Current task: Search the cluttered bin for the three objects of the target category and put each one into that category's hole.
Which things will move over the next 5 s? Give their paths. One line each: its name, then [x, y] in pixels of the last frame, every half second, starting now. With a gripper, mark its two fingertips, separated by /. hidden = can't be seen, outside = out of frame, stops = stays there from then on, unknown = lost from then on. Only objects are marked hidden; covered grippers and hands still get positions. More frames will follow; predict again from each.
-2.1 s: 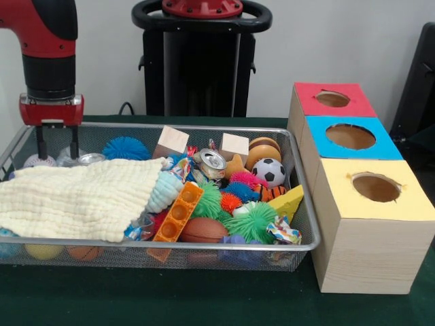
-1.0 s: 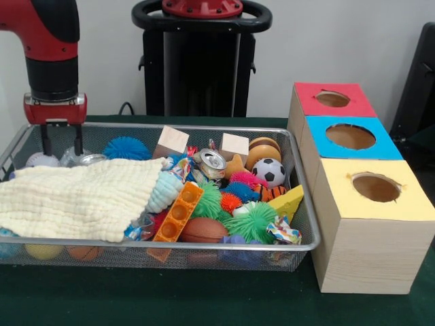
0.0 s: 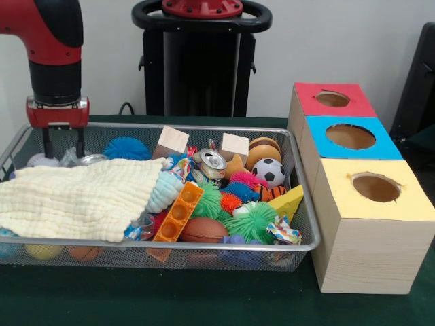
gripper: [75, 157]/[53, 159] [79, 161]/[56, 162] [78, 161]/[56, 163] [78, 160]/[55, 161] [77, 158]/[55, 158] [77, 158]/[56, 157] [77, 158]/[58, 157] [79, 159]/[60, 159] [84, 164]/[68, 164] stops

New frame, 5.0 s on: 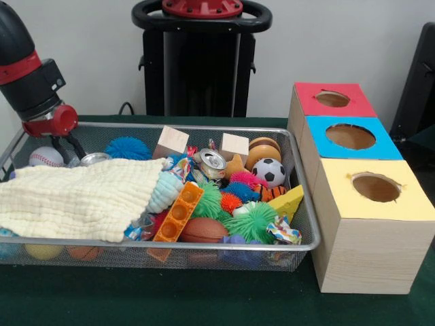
crushed clear plastic bottle: [75, 163] [75, 163] [78, 162] [84, 159] [90, 151] stops
crushed silver can: [95, 165] [95, 165] [97, 164] [99, 162] [97, 155] [79, 153] [73, 158] stops
gripper: [84, 163]/[71, 164] [84, 163]/[71, 164] [88, 164]/[71, 164] [92, 160]/[78, 161] [102, 145]/[88, 146] [105, 123]/[105, 123] [103, 106]/[103, 106] [108, 104]/[108, 104] [127, 109]/[105, 109] [113, 108]/[92, 106] [93, 103]/[71, 99]

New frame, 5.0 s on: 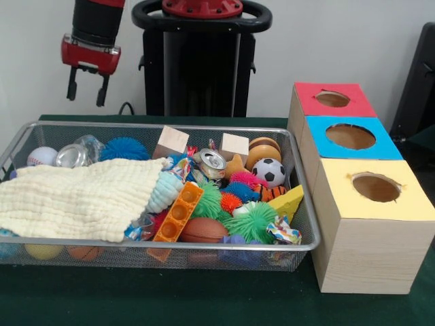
gripper: [95, 103]/[73, 98] [82, 115]/[61, 111] [88, 133]/[69, 130] [99, 142]/[80, 140] [103, 133]/[84, 131] [101, 117]/[81, 115] [87, 111]/[66, 107] [88, 111]/[66, 107] [101, 123]/[80, 120] [104, 139]/[83, 136] [106, 146]/[86, 144]

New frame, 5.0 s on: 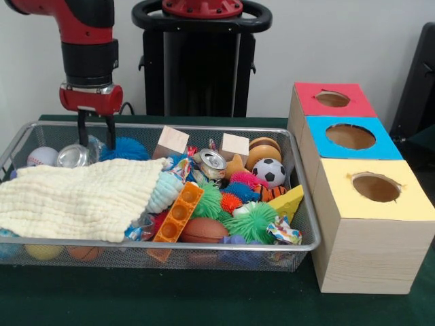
crushed clear plastic bottle: [91, 149] [92, 149] [91, 149] [87, 149] [86, 149] [84, 148] [80, 147] [76, 148] [70, 150] [69, 150] [65, 150]
crushed silver can: [73, 158] [73, 159] [72, 159] [72, 158] [72, 158] [72, 158] [70, 156] [73, 156] [83, 158] [82, 158] [86, 160]
gripper: [107, 148]/[87, 146] [106, 157]/[86, 155] [104, 157]/[83, 153] [93, 148]/[72, 144] [89, 145]/[68, 141] [100, 148]/[79, 145] [87, 149]/[66, 145] [86, 149]/[65, 145] [82, 150]/[61, 145] [80, 149]/[63, 145] [74, 147]/[61, 144]

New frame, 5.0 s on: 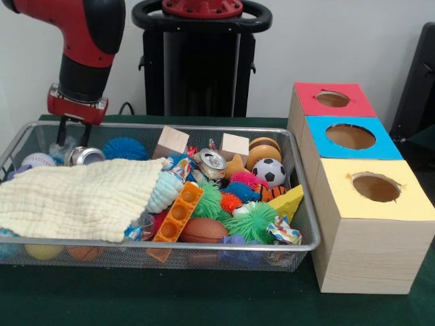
crushed clear plastic bottle: [65, 150] [58, 145] [52, 132] [50, 128] [59, 115] [75, 107] [89, 100] [122, 93] [172, 85] [234, 74] [281, 62]
gripper: [75, 147]/[61, 144] [54, 133]/[50, 132] [44, 115]/[40, 114] [43, 112]/[39, 111] [50, 100]/[47, 99] [65, 90]/[61, 89] [79, 82]/[75, 81] [110, 73]/[106, 73] [156, 67]/[152, 66] [223, 57]/[218, 57] [272, 45]/[268, 44]

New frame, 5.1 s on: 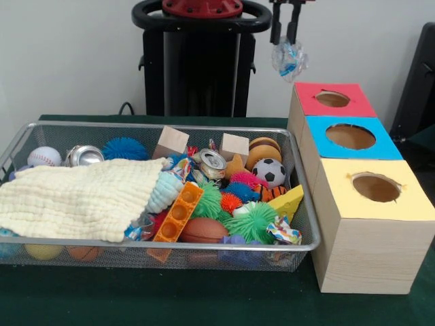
crushed clear plastic bottle: [290, 59] [310, 59] [321, 66] [326, 75] [334, 84] [338, 92] [342, 94] [343, 102] [341, 117] [342, 123] [343, 123]
gripper: [279, 43]/[275, 42] [307, 40]/[303, 39] [312, 50]/[308, 50] [317, 60]/[313, 59] [326, 69]/[323, 69] [330, 76]/[326, 76] [333, 77]/[329, 76] [334, 86]/[330, 85] [330, 104]/[326, 103] [331, 109]/[327, 108] [334, 109]/[326, 108]

